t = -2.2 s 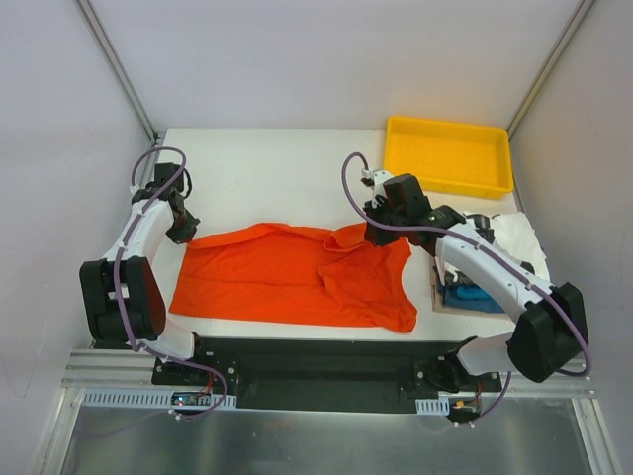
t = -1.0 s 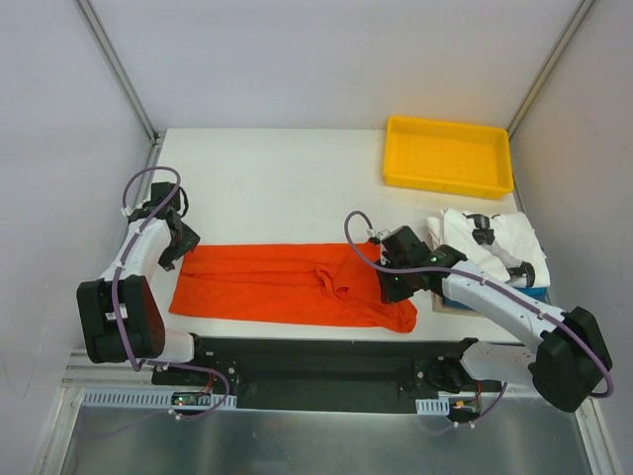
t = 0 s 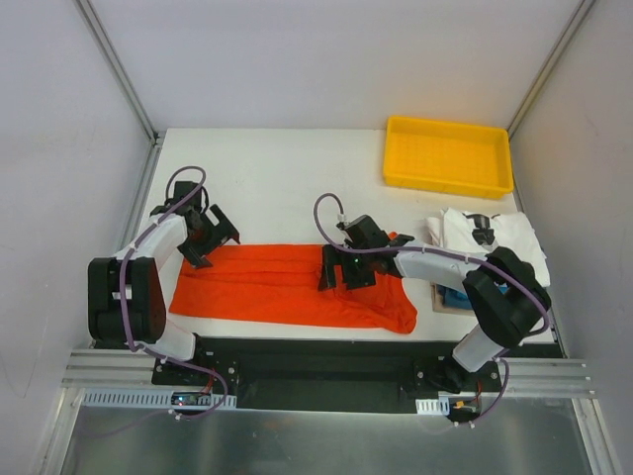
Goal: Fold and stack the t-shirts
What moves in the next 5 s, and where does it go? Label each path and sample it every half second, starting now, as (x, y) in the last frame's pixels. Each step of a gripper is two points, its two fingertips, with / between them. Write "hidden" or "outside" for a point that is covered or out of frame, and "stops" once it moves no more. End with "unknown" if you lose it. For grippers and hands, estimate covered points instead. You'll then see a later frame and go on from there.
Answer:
orange t-shirt: (300, 284) (300, 286) (298, 280) (297, 260) (306, 254) (314, 249) (314, 250) (314, 248) (317, 243) (319, 237) (319, 237)
robot's left gripper: (212, 263)/(238, 241) (211, 267)/(237, 247) (212, 271)/(237, 249) (222, 274)/(244, 249) (274, 303)/(299, 282) (298, 313)/(327, 298) (262, 289)/(290, 271) (241, 294)/(270, 275) (247, 299)/(277, 283) (264, 318)/(285, 306) (280, 326)/(290, 322)
robot's right gripper: (319, 288)/(346, 287) (329, 285)/(358, 284) (349, 282)/(379, 291) (340, 224)/(367, 232) (321, 187)/(346, 191) (324, 175)/(350, 178) (320, 219)/(351, 217) (310, 261)/(340, 258) (310, 228)/(339, 229) (324, 235)/(356, 232) (330, 284)/(358, 279)

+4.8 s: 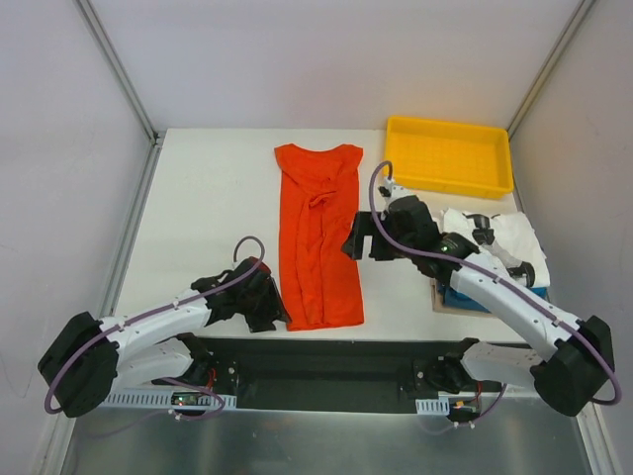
robot's left gripper: (276, 326)/(290, 319) (287, 322)/(287, 322) (285, 324)/(286, 324) (285, 324)/(285, 324) (285, 325)/(285, 325) (285, 326)/(285, 326) (285, 327)/(286, 327) (285, 327)/(286, 327) (284, 328)/(284, 328) stops
robot's right gripper: (342, 248)/(372, 247) (305, 307)/(331, 297) (294, 305)/(311, 299) (313, 302)/(323, 299) (332, 306)/(342, 302) (308, 290)/(325, 284) (282, 242)/(297, 238) (304, 231)/(318, 229) (306, 238)/(333, 233) (347, 316)/(377, 310) (351, 330)/(360, 329)

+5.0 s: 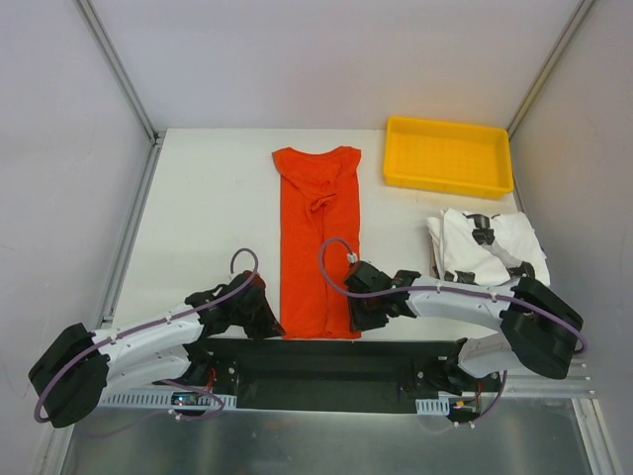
orange t-shirt: (319, 243) (320, 250) (320, 234) (320, 218) (320, 215) (320, 214) (320, 214) (318, 205) (316, 200) stops
robot's left gripper: (282, 332)/(283, 332) (281, 336)/(281, 336) (285, 279)/(286, 279) (285, 230)/(285, 230) (286, 216)/(287, 216) (274, 222)/(302, 208) (252, 253)/(281, 239) (241, 286)/(271, 271) (243, 287)/(272, 273) (245, 287)/(274, 273) (255, 276)/(284, 261)
robot's right gripper: (351, 330)/(360, 329) (354, 334)/(354, 334) (353, 281)/(353, 281) (357, 236)/(357, 236) (355, 220)/(355, 220) (340, 213)/(368, 214) (317, 243)/(344, 239) (314, 239)/(341, 233) (310, 200)/(338, 195) (316, 188)/(342, 185) (308, 187)/(332, 187)

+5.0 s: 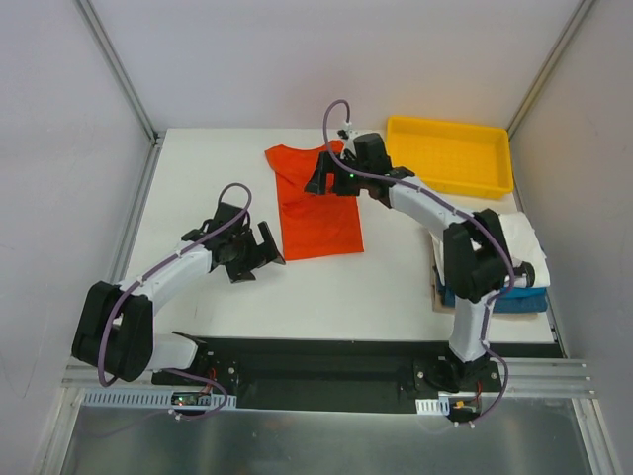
orange t-shirt: (316, 200) (316, 200) (316, 200) (316, 200) (316, 200) (316, 200) (317, 204) (326, 245) (330, 262) stops
robot's left gripper: (255, 276)/(283, 261) (250, 286)/(278, 272) (251, 285)/(279, 271) (259, 275)/(284, 261) (283, 259)/(291, 254) (290, 257)/(290, 256) (290, 257)/(290, 256) (277, 301)/(278, 300) (274, 280)/(274, 279) (281, 240)/(282, 240) (296, 215)/(297, 215)
robot's right gripper: (305, 189)/(329, 190) (275, 190)/(296, 196) (277, 178)/(297, 186) (329, 168)/(356, 169) (356, 230)/(382, 236) (359, 244)/(376, 249) (357, 248)/(357, 248) (353, 308)/(353, 308) (359, 302)/(359, 302) (373, 271)/(373, 271) (376, 247)/(376, 247)

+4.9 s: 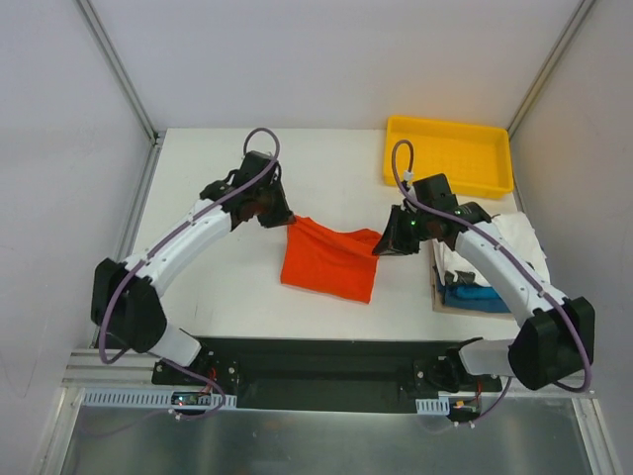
orange t-shirt: (330, 260) (332, 254) (330, 252) (330, 250) (335, 252) (333, 251) (344, 254) (377, 263) (431, 255) (456, 235) (469, 235)
robot's left gripper: (292, 219)/(292, 219) (300, 208)/(302, 208) (279, 223)/(307, 211) (289, 231)/(306, 224) (311, 228)/(312, 228) (308, 230)/(308, 230) (295, 235)/(313, 225) (284, 240)/(307, 230) stops
robot's right gripper: (375, 252)/(375, 252) (374, 235)/(377, 237) (362, 236)/(391, 243) (349, 244)/(377, 249) (348, 247)/(376, 253) (359, 250)/(362, 251) (359, 252)/(359, 252) (399, 254)/(399, 254) (448, 238)/(449, 238) (469, 214)/(470, 214) (485, 216)/(485, 216)

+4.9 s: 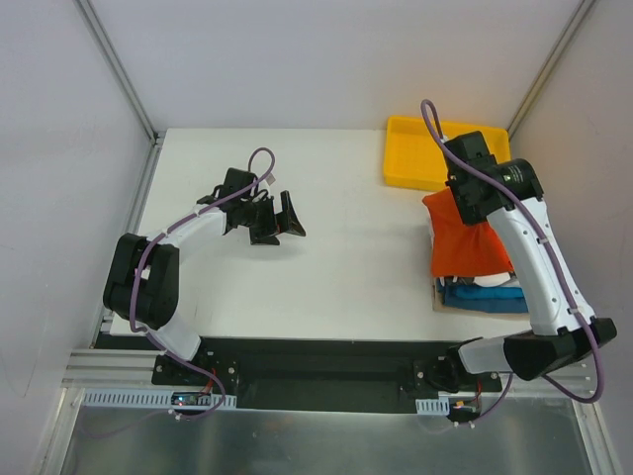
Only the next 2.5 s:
orange t-shirt: (469, 234) (472, 242) (483, 245) stops
robot's left gripper: (280, 241)/(305, 232) (279, 242)/(304, 233) (278, 244)/(303, 235) (245, 226)/(276, 218) (203, 255)/(233, 239) (203, 261)/(233, 244)
robot's right gripper: (485, 216)/(486, 216) (502, 224)/(502, 224) (488, 229)/(527, 221) (457, 216)/(494, 223) (400, 252)/(428, 249) (381, 264)/(409, 255)

